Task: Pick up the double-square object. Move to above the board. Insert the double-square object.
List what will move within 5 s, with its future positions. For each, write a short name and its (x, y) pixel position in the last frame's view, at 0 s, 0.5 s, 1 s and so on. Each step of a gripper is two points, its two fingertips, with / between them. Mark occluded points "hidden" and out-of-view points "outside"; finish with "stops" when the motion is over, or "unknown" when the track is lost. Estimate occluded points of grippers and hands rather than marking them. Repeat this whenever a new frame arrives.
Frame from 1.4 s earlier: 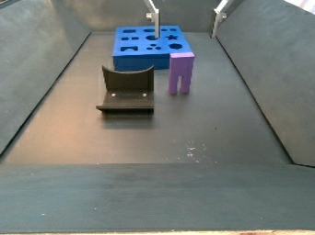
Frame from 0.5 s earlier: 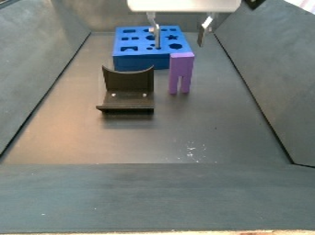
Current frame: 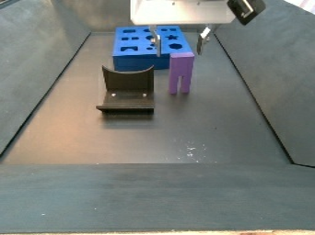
purple double-square peg: (181, 72) (182, 73) (182, 74) (183, 76) (183, 78) (182, 74) (181, 68) (180, 63) (174, 43) (170, 17) (173, 0)
gripper: (161, 55)/(196, 53) (163, 63)/(196, 60) (174, 66)/(189, 65) (175, 72)/(191, 71) (175, 73)/(191, 71) (176, 72)/(191, 70) (177, 72)/(192, 70) (173, 57)/(191, 57) (162, 32)/(183, 32) outside outside

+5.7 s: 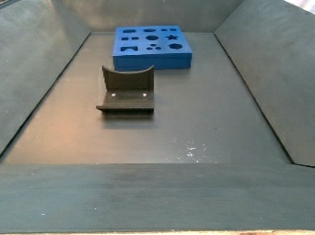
purple double-square peg: hidden hidden hidden hidden hidden (153, 0) (148, 0) (142, 1) (135, 2) (131, 4) (128, 12)
gripper: outside outside outside outside outside outside outside outside outside outside (120, 6)/(132, 6)

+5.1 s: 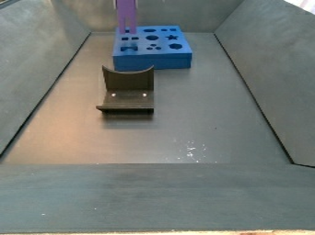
purple double-square peg: (127, 14) (126, 18) (124, 22) (123, 23) (122, 24) (121, 24) (121, 25) (122, 25) (125, 23) (127, 23) (128, 26)
gripper: (120, 8)/(132, 8) (117, 12)/(129, 11) (116, 16)/(129, 15) (116, 17)/(128, 17) (115, 18)/(127, 17) (113, 19)/(126, 17) (114, 20)/(126, 19) (115, 19)/(128, 19) (119, 14)/(131, 15) (120, 14)/(132, 14) (121, 15)/(134, 15)

